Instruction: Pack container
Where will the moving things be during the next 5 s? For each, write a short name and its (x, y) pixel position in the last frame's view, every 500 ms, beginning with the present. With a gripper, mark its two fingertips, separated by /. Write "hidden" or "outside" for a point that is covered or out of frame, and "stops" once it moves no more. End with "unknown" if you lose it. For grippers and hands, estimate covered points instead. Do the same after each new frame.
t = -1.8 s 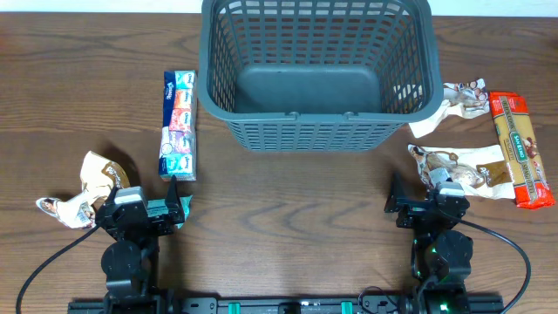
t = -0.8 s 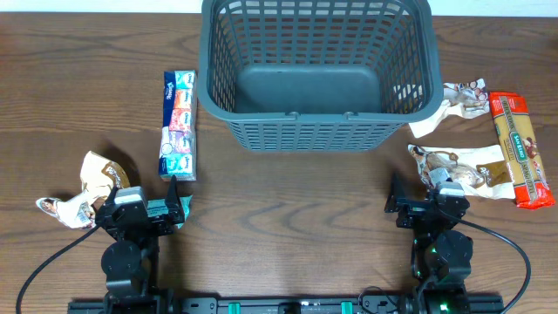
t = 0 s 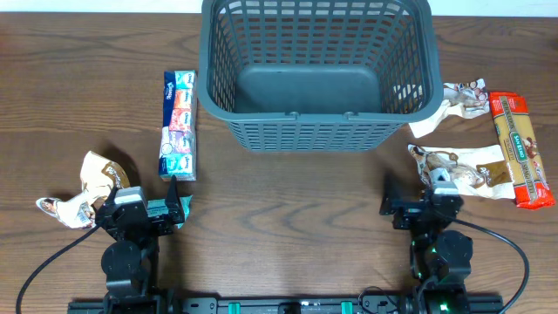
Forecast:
robot's right gripper: (390, 177)/(434, 178) (451, 174)/(509, 188) (455, 205)/(517, 210) (512, 140)/outside (540, 106)/outside (517, 108)/(528, 154) (485, 137)/(498, 173) (493, 139)/(509, 184) (477, 152)/(487, 194) (467, 162)/(469, 201) (456, 160)/(462, 197)

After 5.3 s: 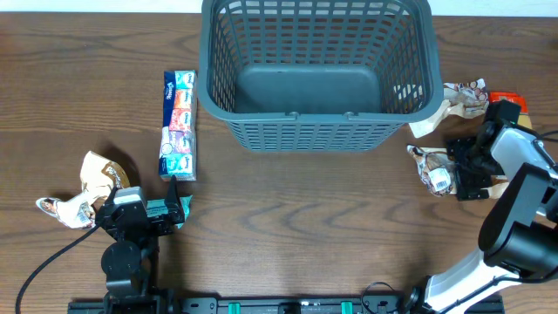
beige and brown food pouch: (459, 172) (457, 167) (461, 164) (423, 111) (385, 58) (364, 49) (356, 69) (349, 86) stops
robot's right gripper: (452, 160)/(460, 197) (453, 176)/(454, 176) (459, 164)/(460, 165) outside outside (363, 58)/(363, 58) (358, 90)/(359, 90) (344, 101)/(357, 103) (336, 87)/(374, 90) outside (554, 12)/outside

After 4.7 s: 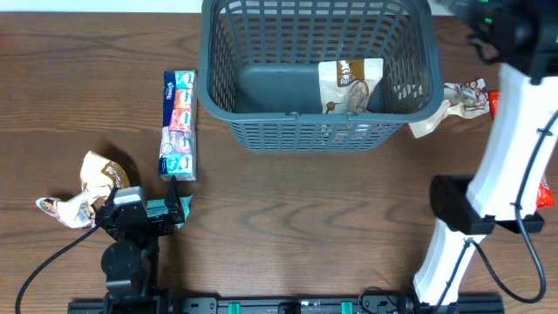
crumpled beige food pouch: (447, 105) (447, 105) (447, 105) (447, 105) (447, 107) (445, 113) (461, 62) (481, 7) (425, 36) (368, 66) (333, 87)
robot's right gripper: outside/(518, 32) (540, 34)/(549, 84) (467, 80)/(474, 119) (457, 85)/(460, 123) (440, 103)/(444, 138) (442, 120)/(442, 121) (467, 79)/(468, 80) outside (353, 35)/(354, 35) (335, 76)/(336, 76) (331, 86)/(339, 85)

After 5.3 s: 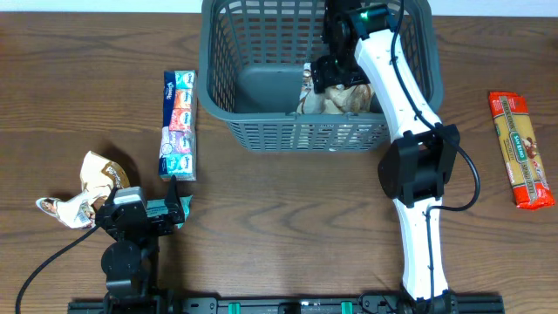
robot's right gripper: (320, 89)/(354, 83) (327, 36)/(373, 30) outside outside (520, 87)/outside (542, 113)/outside (552, 118)/outside (512, 142)/(553, 149) (510, 150)/(552, 158) (509, 153)/(550, 157) (499, 162)/(537, 166)

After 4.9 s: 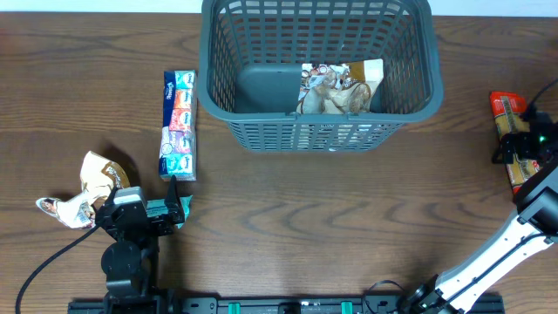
red and yellow spaghetti pack: (521, 149) (521, 149) (527, 145) (497, 61) (466, 4) (377, 16) (344, 46) (324, 76) (317, 97) stops
robot's right gripper: (499, 161)/(537, 165) (504, 162)/(536, 165) (524, 157)/(526, 157) (496, 63)/(497, 63) outside (371, 7)/(372, 6) (337, 57)/(338, 56) (337, 93)/(338, 92) (327, 97)/(354, 75) outside outside

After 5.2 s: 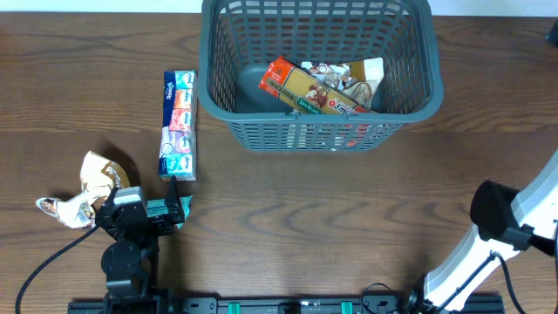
robot's left gripper: (123, 188)/(173, 183) (123, 188)/(173, 183) (109, 174)/(165, 170) (110, 154)/(168, 154) (158, 141)/(201, 144) (152, 143)/(195, 142) (147, 119)/(189, 119) (159, 119)/(199, 122) (166, 130)/(204, 134) (172, 130)/(198, 133) (182, 128)/(186, 128)
robot's right gripper: outside (524, 61)/outside (508, 74)/(556, 95) stops

